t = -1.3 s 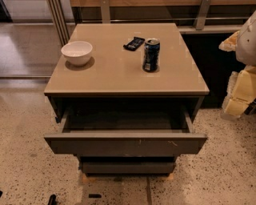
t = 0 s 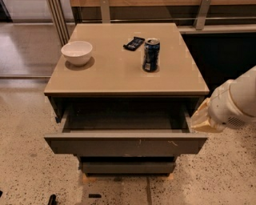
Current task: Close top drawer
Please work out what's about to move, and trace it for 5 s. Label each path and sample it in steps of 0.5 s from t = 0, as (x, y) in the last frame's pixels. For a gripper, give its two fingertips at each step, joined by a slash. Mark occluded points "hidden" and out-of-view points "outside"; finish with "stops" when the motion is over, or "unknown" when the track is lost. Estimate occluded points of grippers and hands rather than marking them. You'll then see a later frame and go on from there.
gray drawer: (126, 129) (126, 129) (126, 129) (126, 129) (126, 129) (126, 129) (126, 126) (126, 120) (126, 114) (126, 111) (126, 111)
yellow-fingered robot gripper: (192, 127)/(191, 121) (188, 134)/(187, 128) (184, 140)/(184, 135) (179, 145)/(179, 141) (173, 147)/(173, 143) (170, 147)/(170, 143) (167, 144)/(167, 140) (163, 137)/(164, 133) (160, 129)/(161, 126) (158, 126)/(159, 123) (158, 127)/(159, 124)

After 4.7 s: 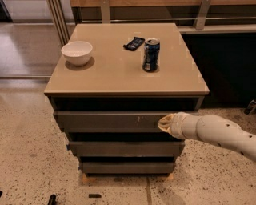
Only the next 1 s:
yellow-fingered robot gripper: (158, 126)/(159, 123) (159, 129)/(160, 125) (161, 134)/(162, 131)

